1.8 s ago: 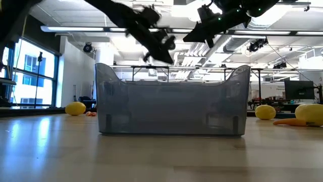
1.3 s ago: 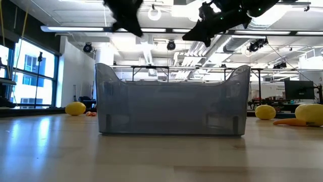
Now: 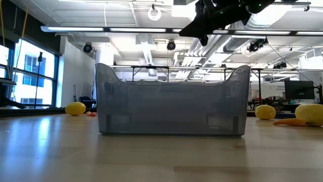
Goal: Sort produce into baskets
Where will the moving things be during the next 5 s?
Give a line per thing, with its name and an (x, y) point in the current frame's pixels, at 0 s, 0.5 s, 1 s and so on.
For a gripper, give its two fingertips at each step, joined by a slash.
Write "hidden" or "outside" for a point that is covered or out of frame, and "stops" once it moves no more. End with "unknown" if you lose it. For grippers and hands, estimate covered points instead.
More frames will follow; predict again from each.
round red fruit: hidden hidden hidden hidden hidden (82, 58) (145, 73) hidden hidden hidden hidden
robot's left gripper: outside outside outside outside outside (93, 51)/(93, 51) (144, 64)/(144, 64) (155, 82)/(155, 82) (155, 90)/(156, 90) (156, 91)/(158, 89) (157, 72)/(157, 72)
robot's right gripper: (180, 34)/(180, 34) (179, 34)/(179, 34) (179, 35)/(179, 35) (179, 35)/(179, 35) (179, 35)/(179, 35) (183, 34)/(183, 34) (186, 38)/(186, 38) (189, 41)/(189, 41) (190, 42)/(190, 42) (190, 42)/(190, 42) (195, 52)/(195, 52)

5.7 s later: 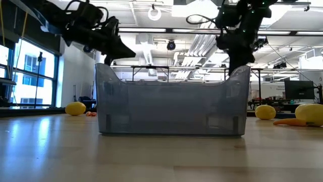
robot's left gripper: (136, 56)/(136, 56) (133, 59)/(133, 59) (132, 63)/(132, 63) (128, 68)/(128, 68) (130, 67)/(130, 67) (125, 74)/(125, 74) (125, 75)/(125, 75) (122, 82)/(122, 82) (97, 97)/(98, 97) (95, 108)/(103, 109) (93, 113)/(100, 114)
robot's right gripper: (231, 77)/(233, 78) (241, 107)/(239, 107) (238, 117)/(236, 118) (227, 101)/(227, 101) (184, 66)/(184, 67) (167, 90)/(167, 90) (168, 106)/(169, 106) (173, 83)/(178, 88) (191, 63)/(191, 64) stops

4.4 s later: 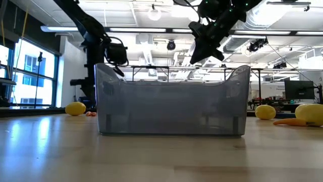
red chili pepper: (94, 114) (95, 114) (96, 114) (97, 114) (97, 114) hidden (147, 67) hidden hidden hidden hidden
robot's left gripper: (94, 107)/(101, 107) (93, 113)/(100, 114) (101, 112)/(106, 113) (99, 108)/(106, 109) (99, 117)/(103, 117) (124, 88)/(124, 88) (148, 71)/(148, 71) (150, 99)/(151, 98) (154, 89)/(158, 85) (163, 45)/(163, 44) (148, 49)/(148, 49)
robot's right gripper: (192, 64)/(192, 64) (192, 64)/(192, 64) (192, 64)/(192, 64) (192, 64)/(192, 64) (192, 64)/(192, 64) (192, 64)/(192, 64) (192, 64)/(192, 64) (191, 64)/(191, 64) (207, 56)/(207, 56) (259, 32)/(259, 32) outside

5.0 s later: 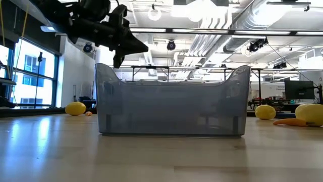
orange carrot: hidden hidden hidden hidden hidden hidden (260, 56) (193, 62) hidden hidden hidden
robot's left gripper: (148, 49)/(148, 49) (147, 50)/(147, 50) (147, 49)/(147, 49) (147, 48)/(147, 48) (147, 48)/(147, 48) (147, 48)/(147, 48) (147, 49)/(147, 49) (144, 53)/(144, 53) (135, 57)/(135, 57) (112, 51)/(112, 51) (67, 22)/(67, 22)
robot's right gripper: outside outside outside outside outside outside (242, 53)/(242, 53) (182, 76)/(182, 76) (167, 93)/(167, 93) (162, 78)/(168, 82) (159, 77)/(159, 77)

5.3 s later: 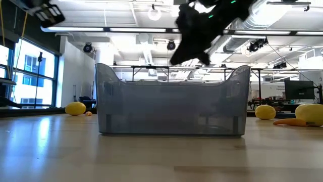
robot's left gripper: (26, 5)/(26, 5) outside outside outside outside outside outside (87, 39)/(87, 39) (162, 73)/(162, 73) (163, 98)/(163, 98) (163, 106)/(166, 104)
robot's right gripper: (173, 64)/(173, 64) (211, 44)/(211, 44) (217, 42)/(217, 42) (218, 43)/(218, 43) (220, 44)/(220, 44) (221, 45)/(221, 45) (221, 45)/(221, 45) (220, 46)/(220, 46) (217, 52)/(217, 52) (215, 67)/(215, 67) (215, 71)/(215, 71)

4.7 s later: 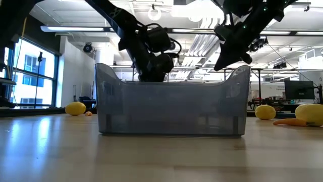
orange carrot: (89, 114) (89, 114) (89, 114) (89, 114) (89, 114) (89, 114) hidden hidden (156, 52) hidden hidden
robot's left gripper: (164, 103)/(165, 102) (164, 100)/(168, 98) (147, 76)/(147, 75) (107, 92)/(111, 92) (90, 106)/(98, 108) (88, 112)/(94, 113) (92, 112)/(94, 112) (125, 87)/(125, 87) (160, 50)/(160, 50) (168, 86)/(168, 86) (166, 80)/(167, 76)
robot's right gripper: (215, 71)/(215, 71) (216, 72)/(216, 72) (214, 71)/(214, 71) (211, 68)/(214, 70) (211, 68)/(214, 70) (211, 68)/(214, 70) (211, 67)/(214, 70) (220, 84)/(220, 84) (207, 92)/(207, 92) (211, 89)/(211, 89) (233, 80)/(234, 81)

